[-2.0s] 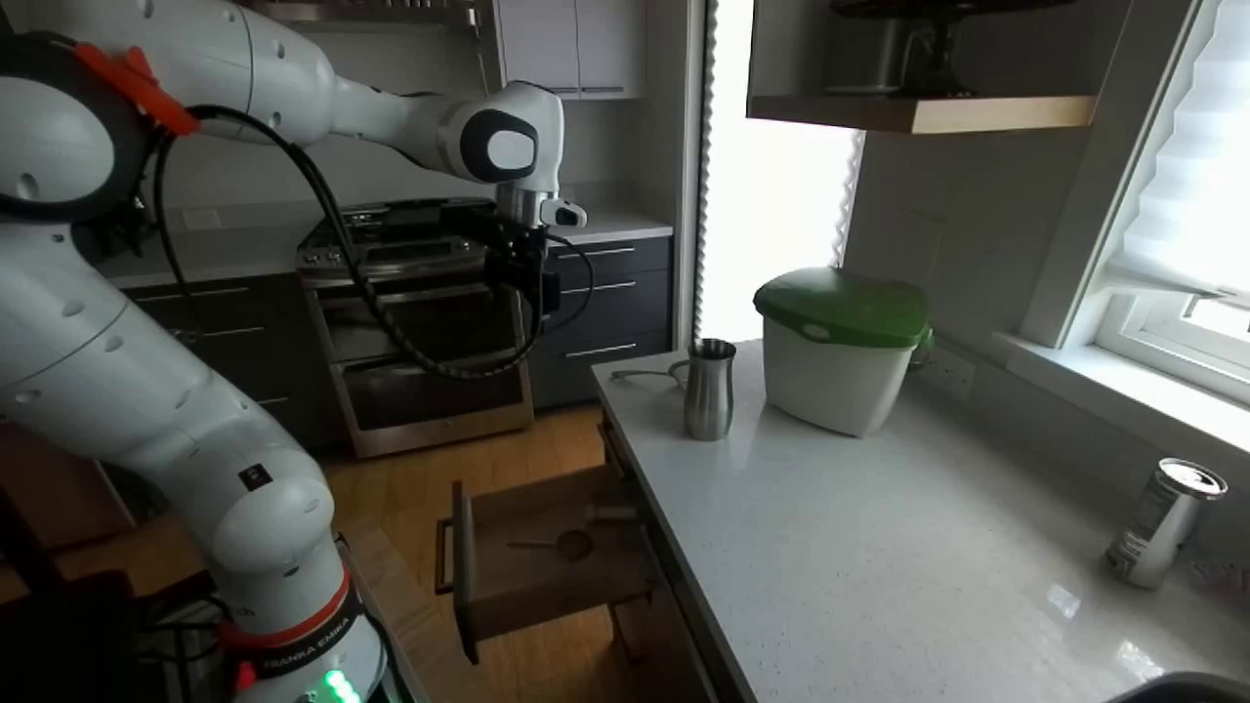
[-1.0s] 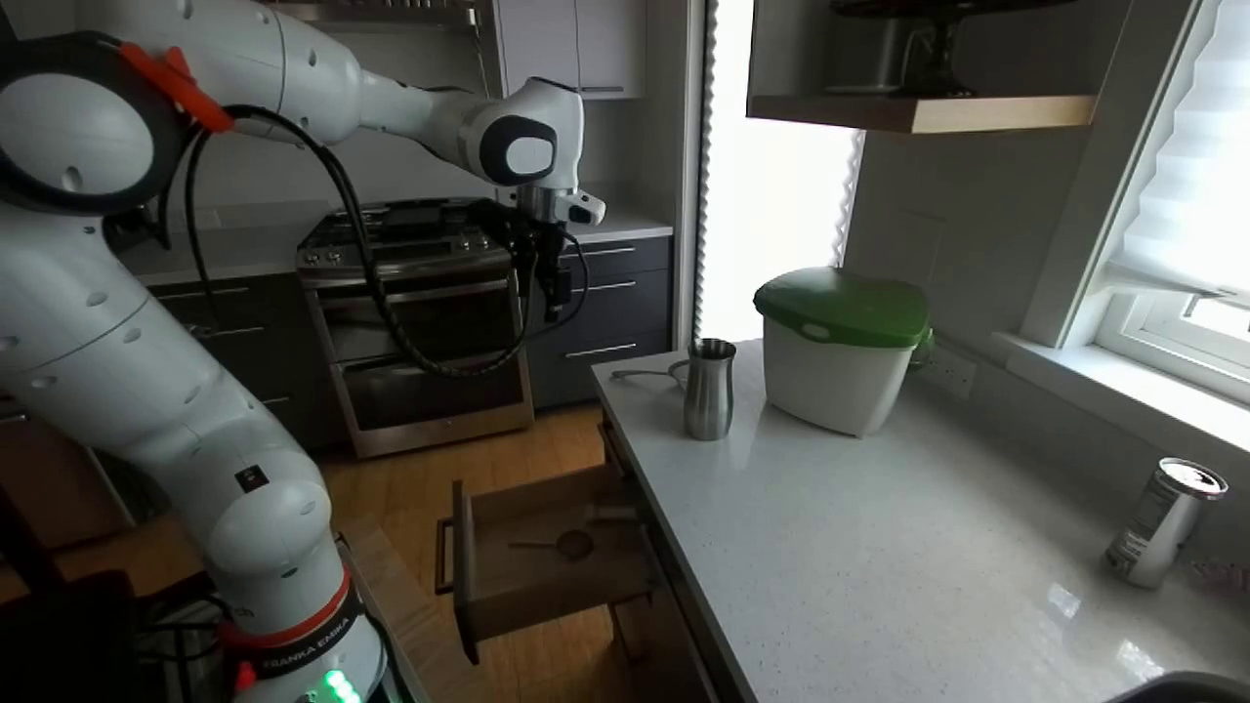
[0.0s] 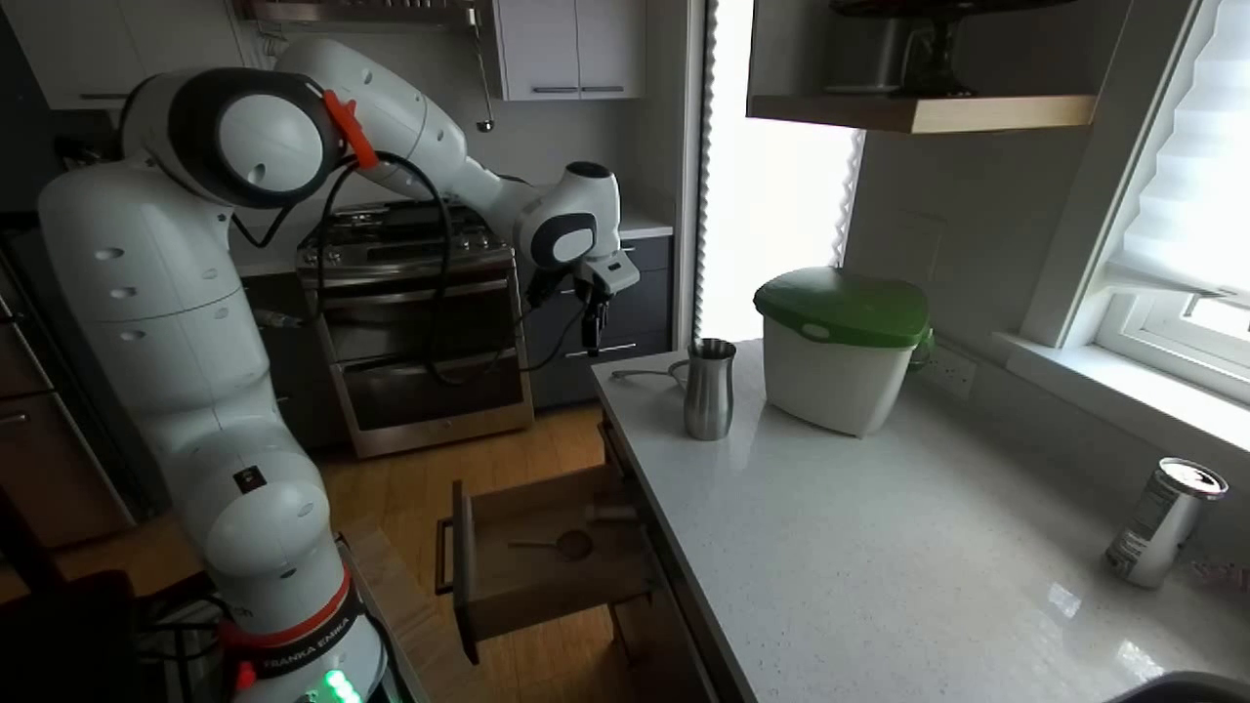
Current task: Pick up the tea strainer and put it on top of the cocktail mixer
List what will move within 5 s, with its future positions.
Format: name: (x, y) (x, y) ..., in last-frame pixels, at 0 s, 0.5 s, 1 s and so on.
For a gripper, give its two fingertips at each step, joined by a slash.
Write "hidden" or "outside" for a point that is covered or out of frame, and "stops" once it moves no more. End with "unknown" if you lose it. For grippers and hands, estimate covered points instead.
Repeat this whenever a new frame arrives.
metal mesh tea strainer: (670, 375) (670, 375) (670, 375) (670, 375) (670, 375) (670, 371) (671, 351) (672, 332) (643, 279) (615, 240) (614, 242)
gripper: (596, 356)/(602, 327) (598, 352)/(604, 323) (623, 366)/(629, 335) (642, 381)/(650, 350) (650, 380)/(657, 359) (653, 379)/(656, 368) (654, 374)/(655, 372) (650, 346)/(651, 344) (609, 274)/(609, 272) (582, 236)/(582, 233) (575, 235)/(575, 231)

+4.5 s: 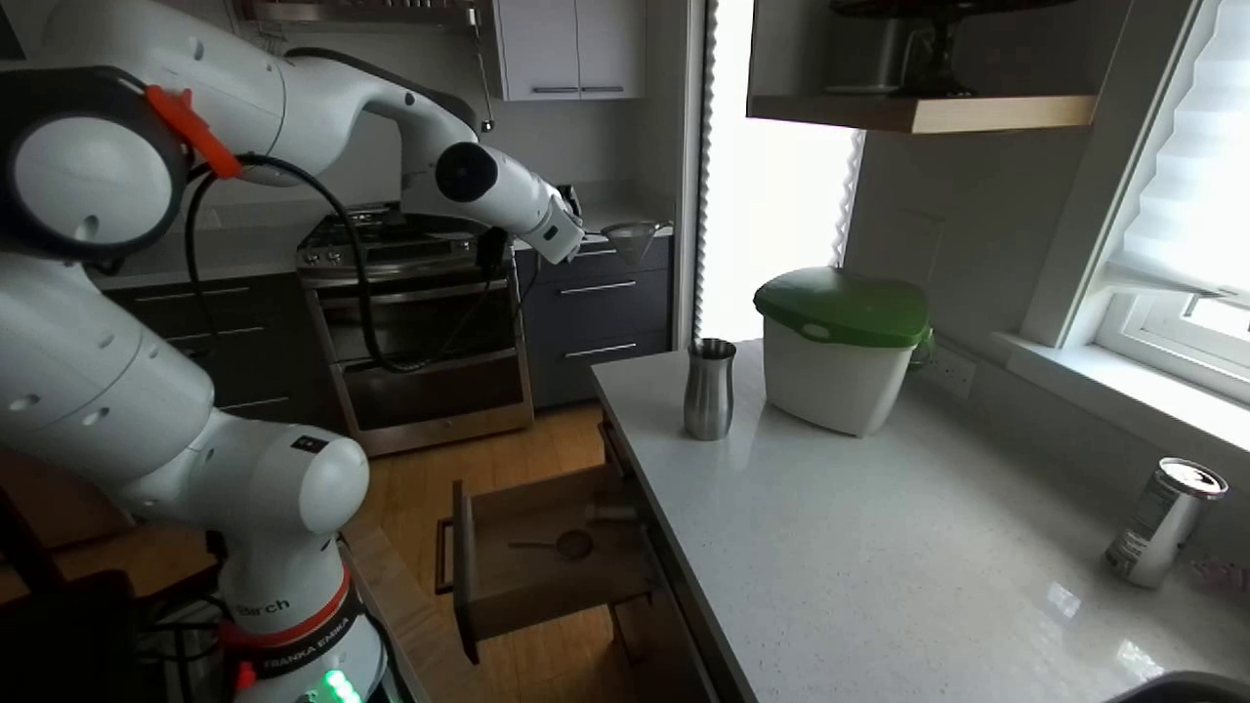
metal mesh tea strainer: (615, 240) (612, 241) (628, 252) (641, 265) (653, 289) (658, 308) (658, 309) (667, 307) (677, 307) (682, 312) (683, 322)
gripper: (583, 237)/(583, 234) (576, 235)/(576, 231) (587, 235)/(587, 232) (606, 245)/(607, 241) (622, 263)/(623, 260) (622, 286)/(623, 283) (623, 285)/(624, 282) (629, 287)/(630, 283) (642, 281)/(642, 278) (644, 295)/(645, 292) (647, 302)/(647, 299)

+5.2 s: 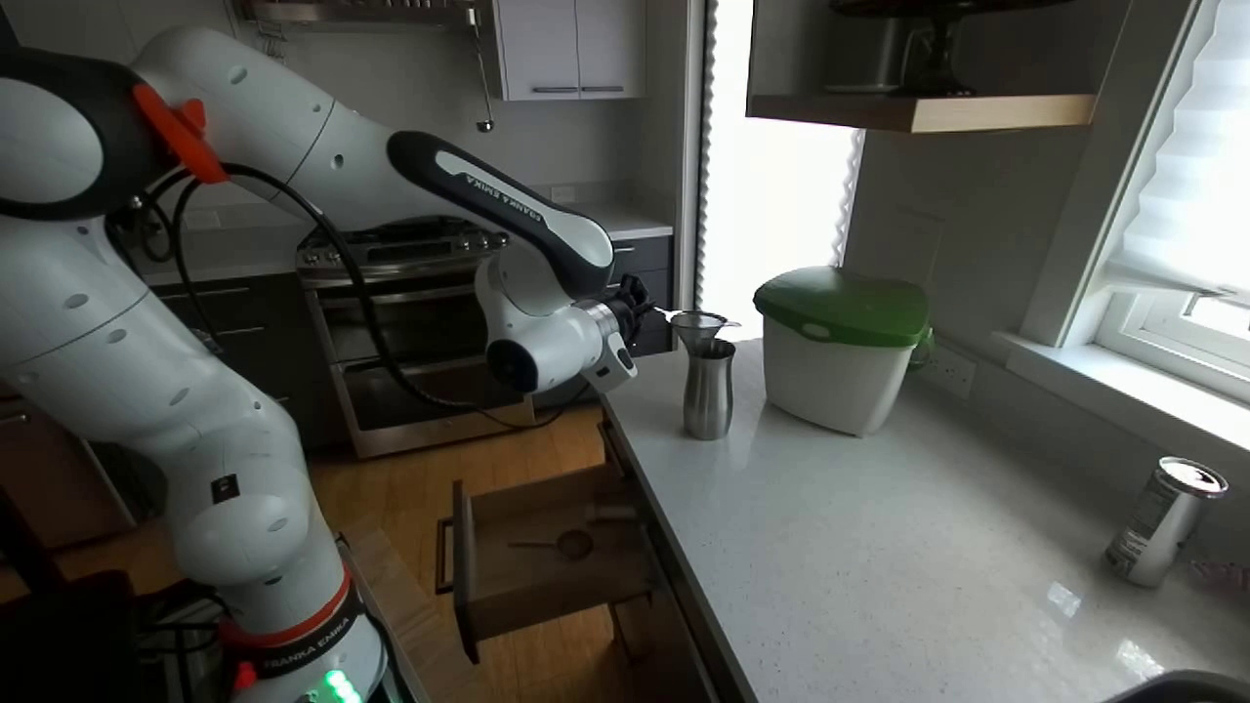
gripper: (648, 307)/(648, 304) (647, 315)/(648, 312) (644, 329)/(650, 301) (642, 337)/(653, 291) (642, 338)/(655, 292) (641, 346)/(656, 302) (641, 353)/(657, 309) (641, 357)/(657, 313) (644, 373)/(657, 325) (628, 350)/(639, 298) (614, 383)/(629, 334)

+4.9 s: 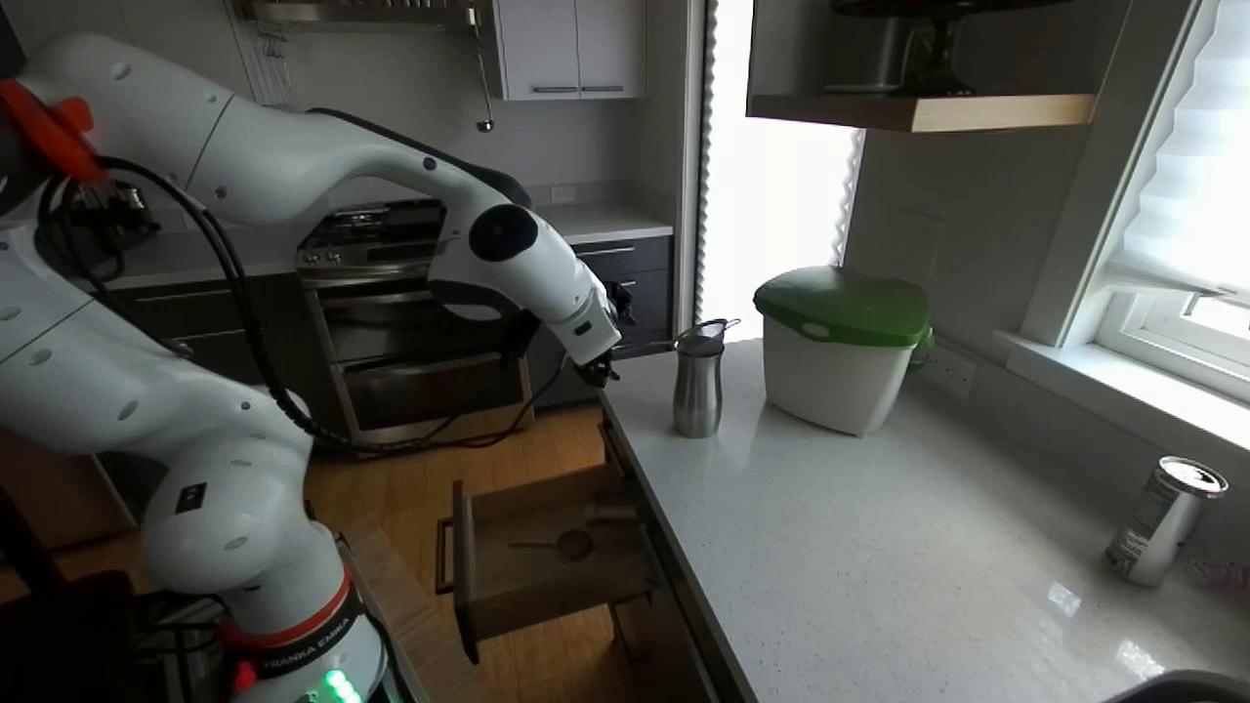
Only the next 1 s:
gripper: (614, 378)/(629, 329) (593, 377)/(611, 329) (552, 344)/(559, 288)

